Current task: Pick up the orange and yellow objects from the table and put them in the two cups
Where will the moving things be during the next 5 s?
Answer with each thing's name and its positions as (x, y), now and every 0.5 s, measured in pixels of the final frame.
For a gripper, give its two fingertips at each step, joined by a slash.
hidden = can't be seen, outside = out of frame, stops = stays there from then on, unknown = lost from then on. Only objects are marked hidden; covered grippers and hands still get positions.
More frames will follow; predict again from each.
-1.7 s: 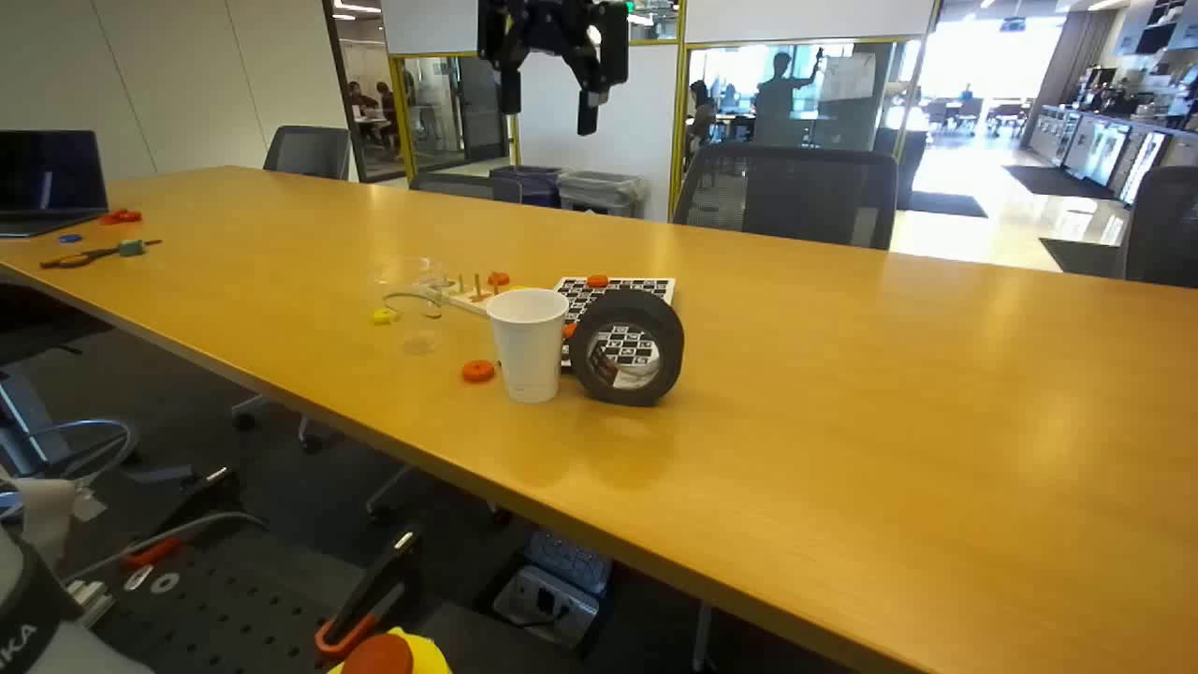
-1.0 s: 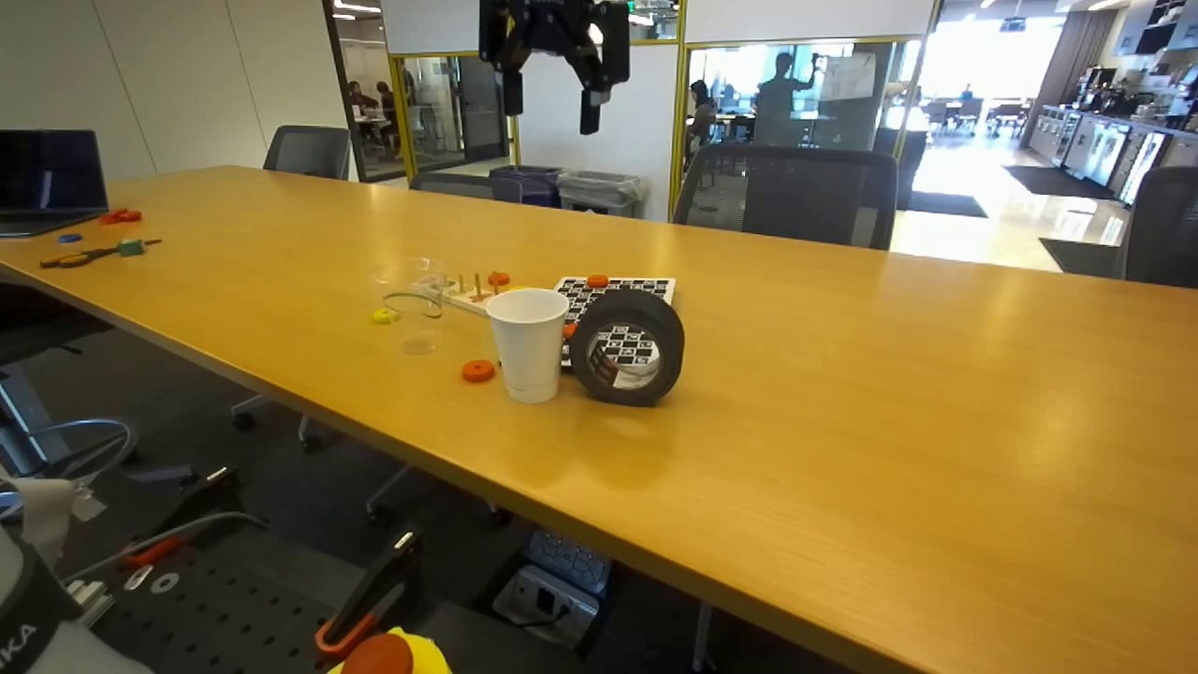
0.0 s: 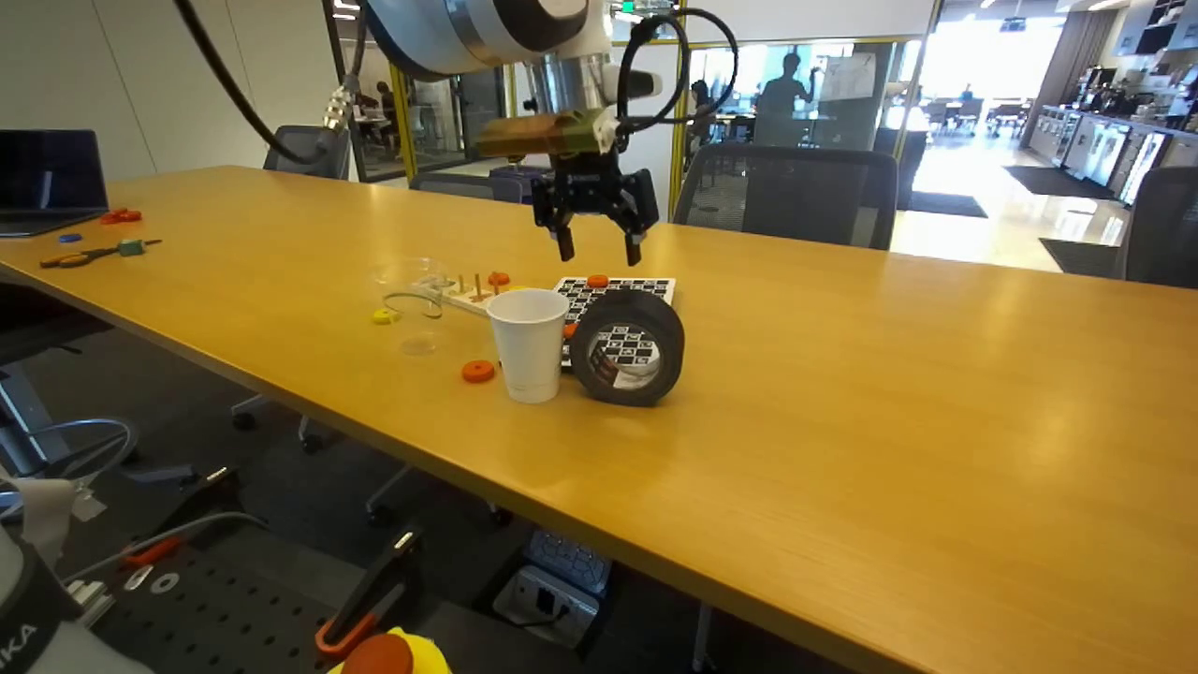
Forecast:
gripper: (632, 263)/(571, 260) (648, 299)/(587, 295) (636, 315)/(577, 310) (622, 323)/(563, 317) (615, 337)/(556, 330) (614, 336)/(555, 330) (611, 338)/(552, 331) stops

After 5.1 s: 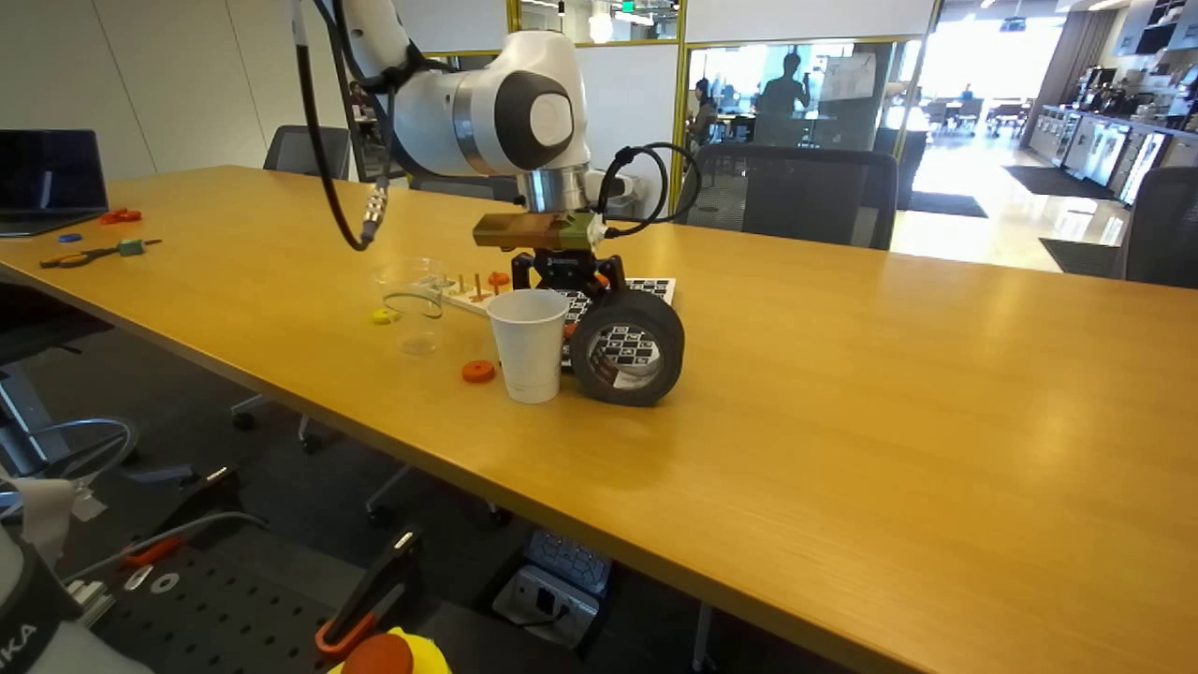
orange ring: (565, 331) (565, 331) (563, 307) (561, 282) (544, 269) (515, 268) (502, 280) (510, 295) hidden hidden hidden
gripper: (603, 333)/(544, 329) (593, 336)/(554, 334) (586, 334)/(560, 332) (586, 292)/(559, 290) (553, 259)/(524, 258) (522, 262)/(494, 261) (521, 284)/(495, 282) (528, 301)/(504, 297) (550, 298)/(512, 292) (579, 236)/(515, 245) (551, 234)/(485, 248)

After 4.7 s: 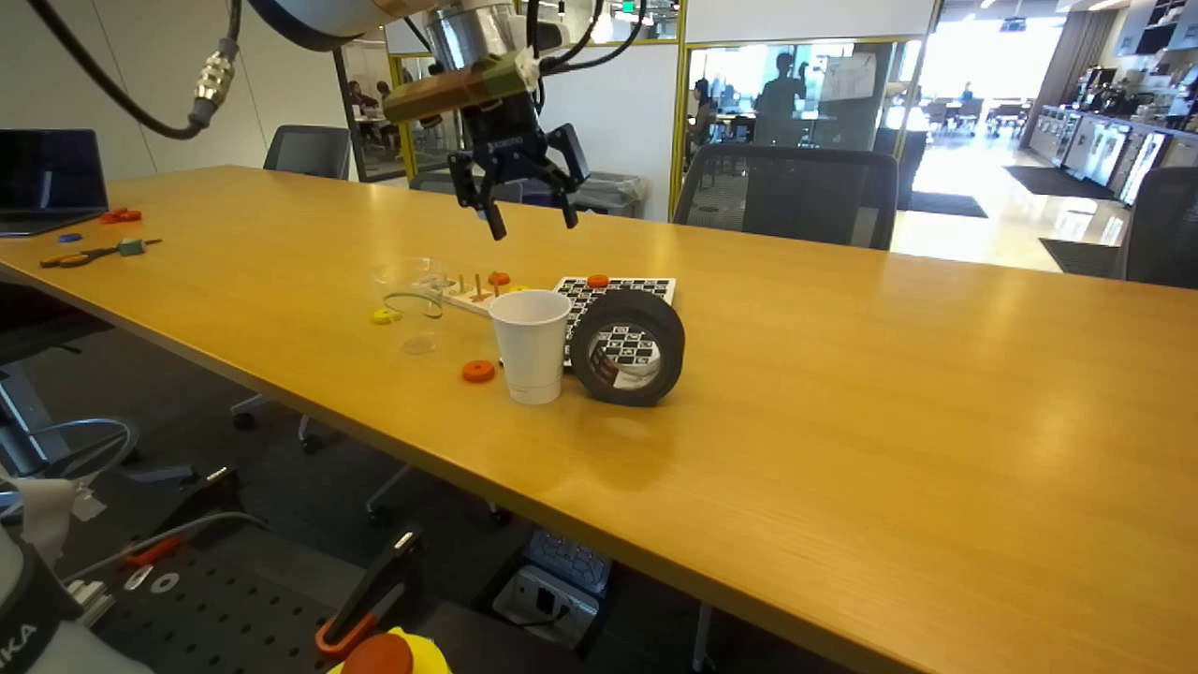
gripper: (571, 226)/(504, 238) (527, 252)/(460, 268) (492, 286)/(426, 306) (504, 298)/(439, 321) (517, 321)/(455, 344) (526, 339)/(464, 361) (527, 346)/(466, 369) (528, 347)/(466, 370) (525, 350)/(462, 371) (523, 348)/(460, 369) (520, 345)/(455, 365)

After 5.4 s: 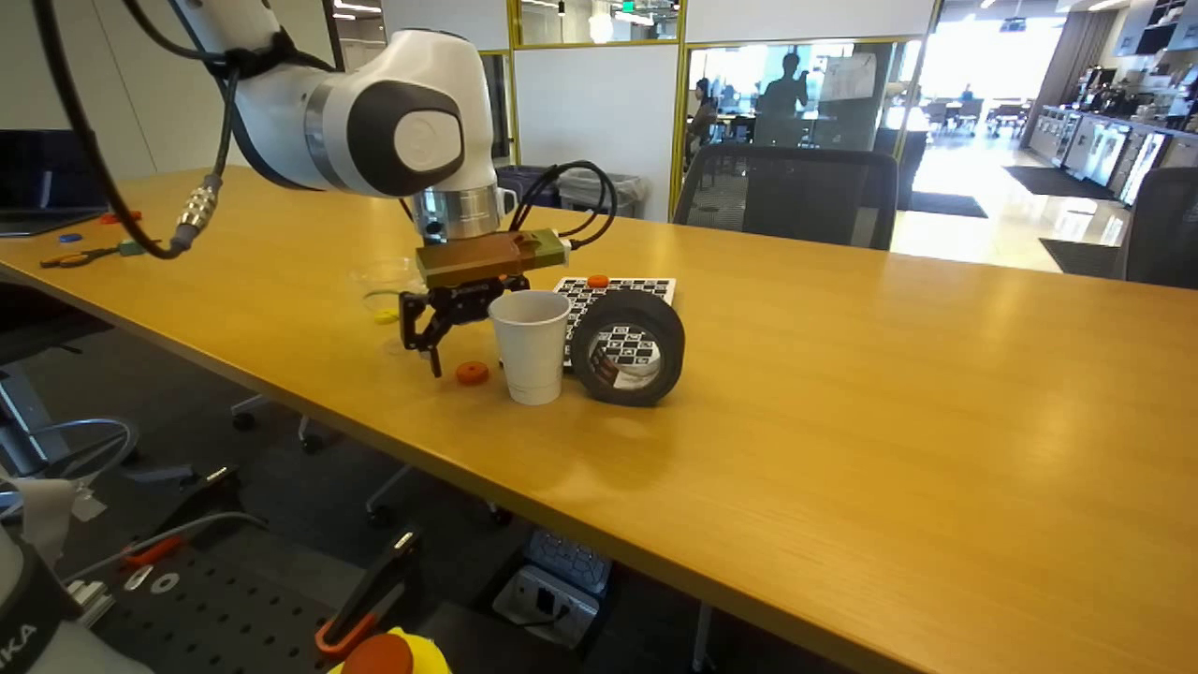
orange ring: (472, 373) (472, 373) (472, 373) (472, 373) (473, 359) (476, 339) (482, 305) (509, 280) (523, 287) hidden hidden
gripper: (508, 355)/(440, 373) (503, 356)/(434, 372) (502, 358)/(433, 373) (501, 361)/(433, 375) (486, 370)/(455, 377) (488, 364)/(457, 371) (498, 304)/(466, 310) (529, 279)/(495, 283) (542, 289)/(507, 292) (557, 289)/(498, 293) (568, 236)/(497, 246)

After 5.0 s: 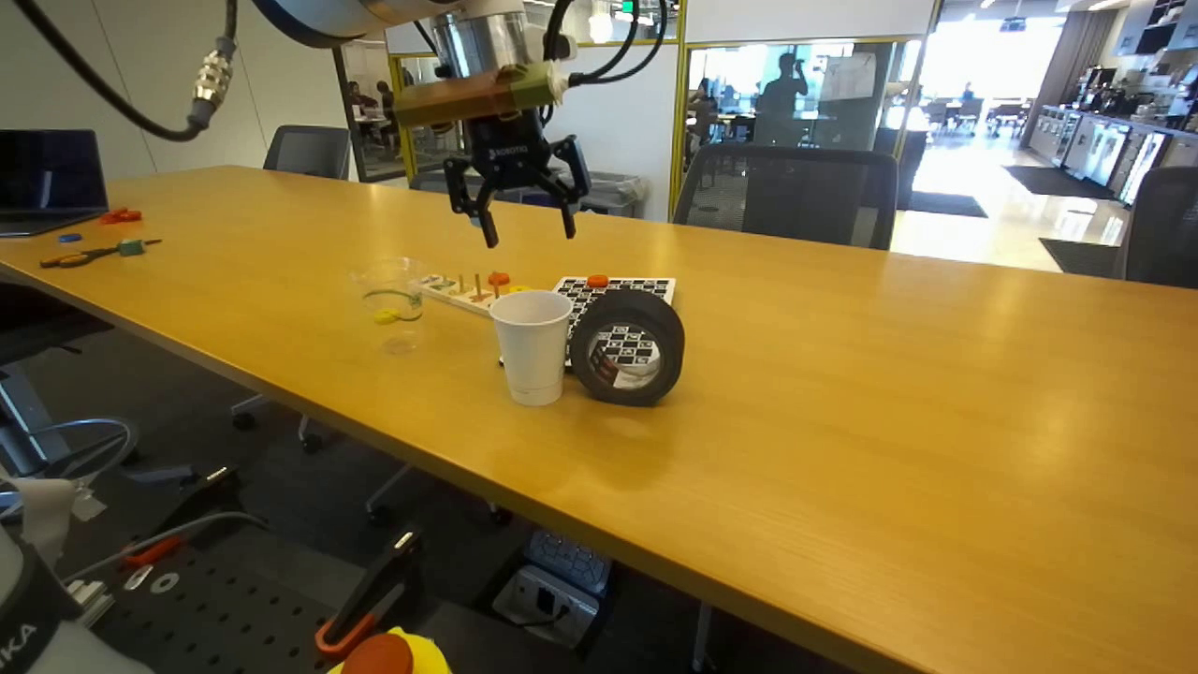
gripper: (568, 236)/(497, 246) (518, 205)/(456, 220) (484, 229)/(427, 241) (467, 261)/(409, 270) (446, 270)/(387, 279) (437, 289)/(378, 297) (429, 299)/(370, 307) (415, 304)/(355, 312) (413, 306)/(353, 315) (412, 310)/(352, 319) (399, 314)/(370, 318)

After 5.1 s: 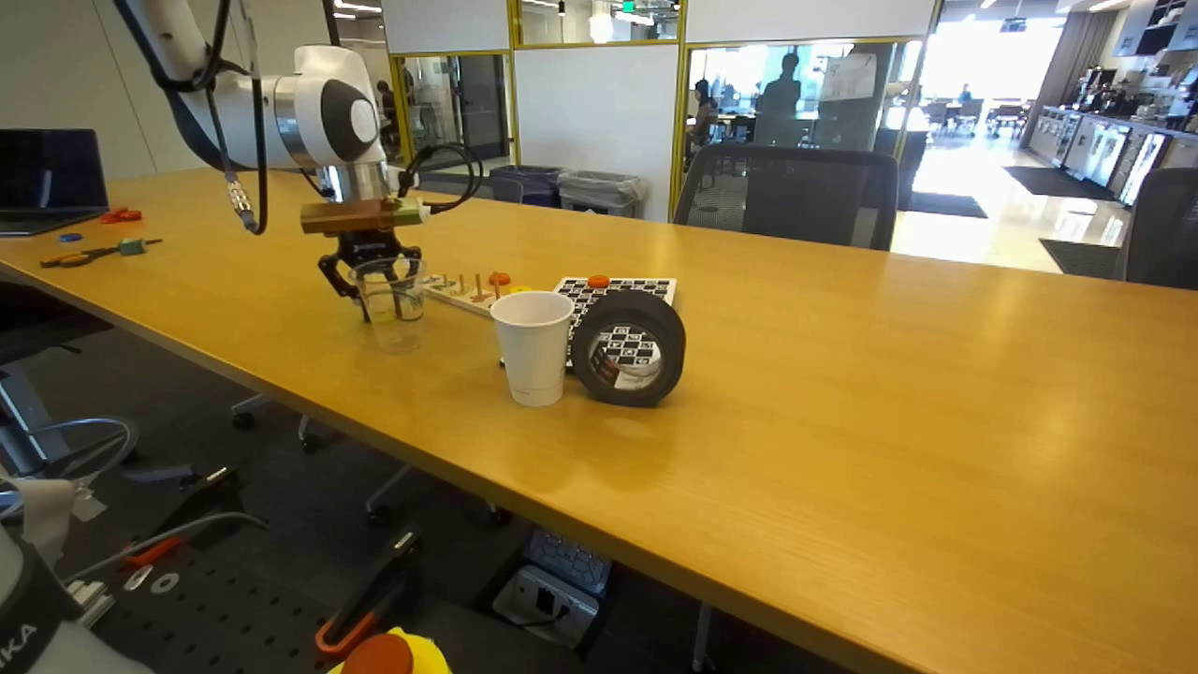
yellow ring: (384, 315) (396, 283) (400, 248) (402, 228) (400, 242) (399, 267) (398, 292) (399, 325) (401, 339) stops
gripper: (398, 314)/(371, 318) (412, 292)/(386, 296) (426, 234)/(400, 237) (419, 228)/(394, 230) (422, 243)/(399, 244) (422, 257)/(399, 258) (418, 260)/(391, 261) (432, 246)/(381, 247) (466, 198)/(416, 200) (498, 196)/(451, 196) (511, 230)/(466, 228)

